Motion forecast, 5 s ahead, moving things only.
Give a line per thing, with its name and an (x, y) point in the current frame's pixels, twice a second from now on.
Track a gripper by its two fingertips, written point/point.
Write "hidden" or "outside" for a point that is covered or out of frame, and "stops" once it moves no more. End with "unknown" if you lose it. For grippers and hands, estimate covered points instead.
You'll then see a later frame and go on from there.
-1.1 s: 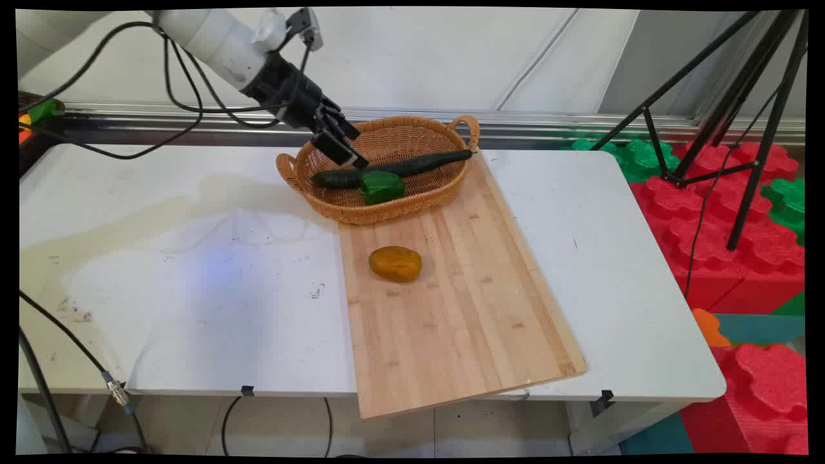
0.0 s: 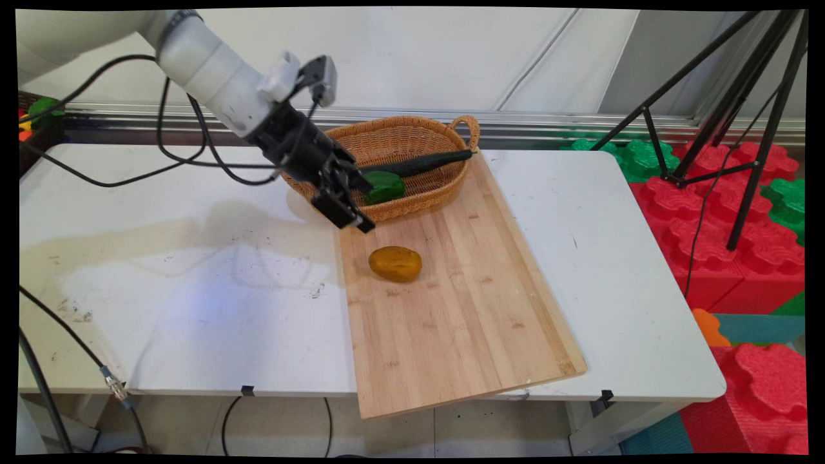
yellow-brown potato: (396, 264) (396, 264) (396, 264) (396, 264) (396, 262) (398, 257) (396, 239) (391, 210) (378, 168) (363, 138) (352, 125)
black two-finger gripper: (370, 228)/(367, 188) (388, 253)/(384, 212) (400, 275)/(398, 232) (401, 283)/(403, 241) (404, 283)/(404, 245) (408, 276)/(404, 243) (408, 259)/(402, 226) (404, 229)/(397, 196) (394, 183)/(385, 156) (381, 150)/(370, 127) (370, 135)/(360, 115)

